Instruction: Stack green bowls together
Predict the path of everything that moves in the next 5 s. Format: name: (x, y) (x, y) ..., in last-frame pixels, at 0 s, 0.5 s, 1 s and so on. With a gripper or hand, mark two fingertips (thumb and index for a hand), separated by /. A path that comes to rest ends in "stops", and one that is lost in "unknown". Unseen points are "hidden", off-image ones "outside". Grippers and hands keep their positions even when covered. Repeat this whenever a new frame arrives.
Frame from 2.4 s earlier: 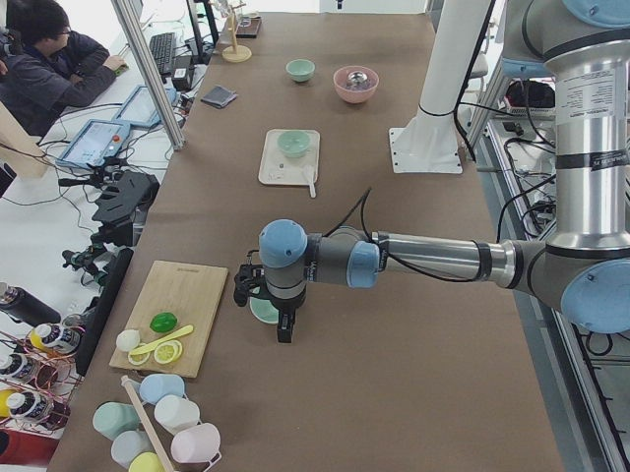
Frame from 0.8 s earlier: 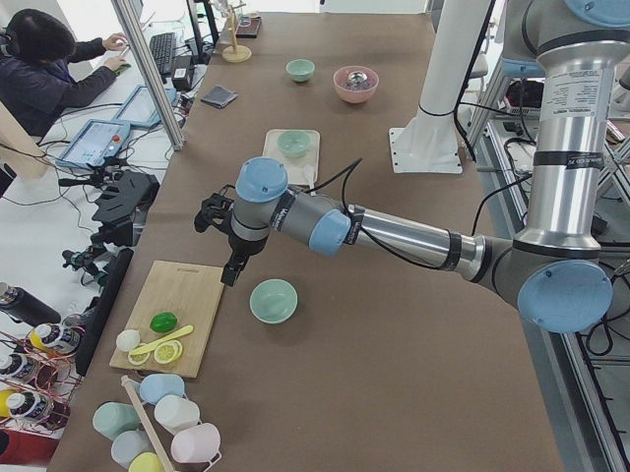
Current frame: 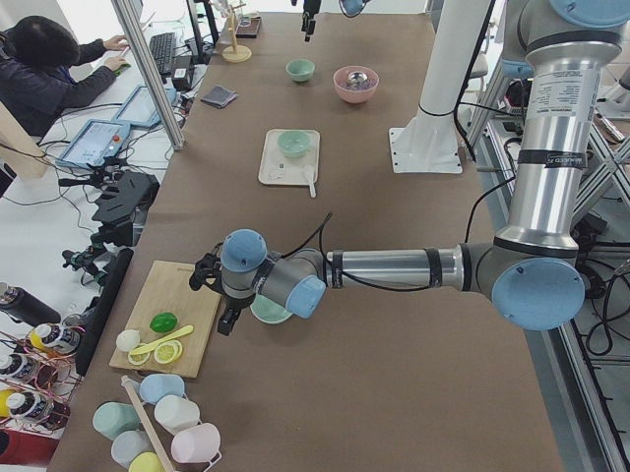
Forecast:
light green bowl: (274, 301) (274, 301) hidden hidden hidden hidden hidden (279, 147) (285, 138) (292, 133) (294, 135)
person's right hand: (121, 61)/(129, 64) (121, 61)/(129, 64) (121, 61)/(129, 64) (121, 61)/(129, 64) (121, 61)/(129, 64) (122, 61)/(130, 64) (122, 61)/(130, 64) (122, 61)/(130, 64) (122, 61)/(130, 64) (111, 55)/(120, 58) (89, 45)/(101, 45)
robot's left gripper: (229, 327)/(245, 298) (237, 345)/(251, 314) (251, 339)/(263, 310) (262, 337)/(270, 317) (266, 324)/(267, 321) (261, 287)/(262, 286) (261, 231)/(261, 230) (270, 177)/(271, 176) (287, 147)/(287, 147) (292, 144)/(292, 143) (295, 146)/(295, 146)

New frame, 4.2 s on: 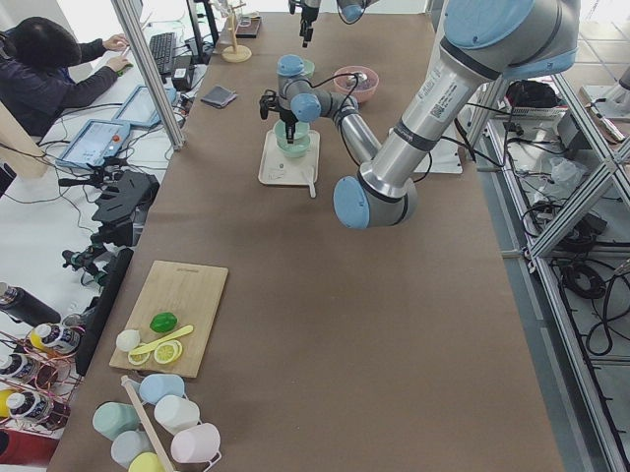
bright green plastic tool: (122, 66) (122, 66) (122, 66) (122, 66) (122, 66) (122, 70) (123, 75) (124, 79) (127, 79) stops
person's left hand: (124, 46)/(129, 41) (124, 47)/(129, 42) (124, 48)/(129, 43) (124, 48)/(129, 44) (124, 48)/(129, 44) (124, 51)/(130, 48) (125, 55)/(132, 53) (125, 59)/(133, 58) (124, 66)/(133, 65) (123, 73)/(134, 72) (123, 73)/(134, 72)
person's right hand: (122, 61)/(130, 64) (101, 51)/(111, 52) (83, 44)/(92, 43) (72, 46)/(74, 42) (62, 48)/(56, 41) (57, 48)/(49, 39) (54, 48)/(46, 36) (51, 47)/(43, 33) (52, 45)/(43, 26) (53, 42)/(42, 20) (53, 42)/(41, 19)
robot's left gripper: (291, 144)/(291, 144) (293, 145)/(293, 145) (296, 147)/(296, 147) (296, 148)/(296, 147) (294, 148)/(294, 148) (293, 150)/(293, 150) (291, 151)/(292, 150) (290, 151)/(290, 141) (281, 154)/(284, 136) (251, 194)/(263, 174) (249, 263)/(262, 238)
robot's right gripper: (306, 49)/(304, 39) (306, 49)/(303, 39) (306, 49)/(303, 39) (306, 49)/(303, 39) (305, 49)/(303, 39) (305, 50)/(303, 39) (305, 50)/(303, 39) (305, 50)/(303, 39) (305, 50)/(303, 39) (301, 54)/(300, 43) (294, 60)/(294, 50)

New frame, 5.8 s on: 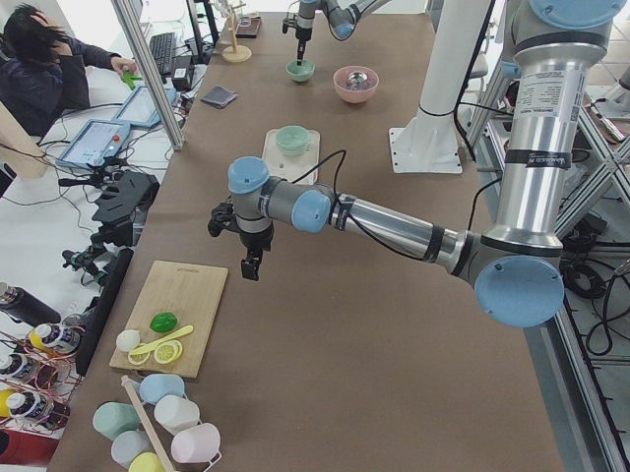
light green bowl: (300, 70) (301, 70) (295, 73) (289, 77) (286, 85) (290, 103) (292, 117) (292, 123) (292, 130) stops
robot's left gripper: (255, 279)/(266, 252) (256, 280)/(268, 253) (258, 282)/(270, 255) (262, 287)/(273, 260) (269, 310)/(280, 281) (272, 337)/(283, 305) (276, 344)/(287, 311) stops
robot's right gripper: (301, 67)/(301, 62) (306, 65)/(307, 62) (306, 64)/(306, 64) (295, 67)/(295, 67) (288, 76)/(288, 75) (293, 92)/(294, 92) (295, 112)/(296, 111) (297, 120)/(297, 119) stops

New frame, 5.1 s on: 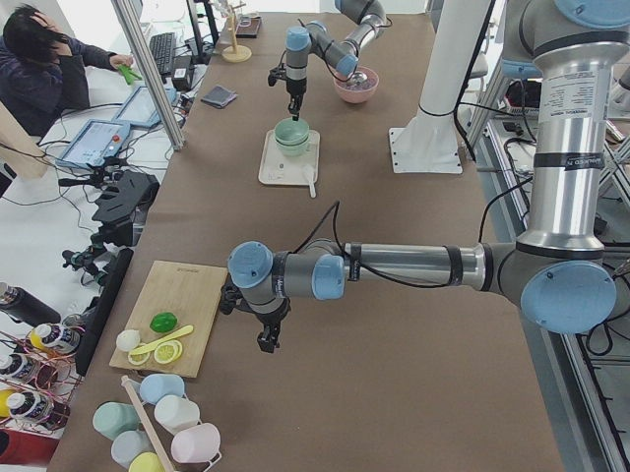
robot's left gripper: (276, 345)/(287, 311) (276, 345)/(287, 311) (276, 345)/(287, 312) (278, 347)/(289, 314) (284, 351)/(290, 316) (295, 357)/(299, 321) (296, 358)/(300, 322) (296, 358)/(301, 322) (297, 360)/(301, 324) (293, 353)/(299, 317) (292, 349)/(298, 314)
robot's right gripper: (296, 123)/(296, 122) (295, 126)/(295, 125) (293, 127)/(294, 125) (289, 123)/(293, 112) (284, 98)/(286, 86) (287, 67)/(285, 54) (310, 38)/(307, 27) (328, 17)/(324, 6) (337, 12)/(334, 4) stops

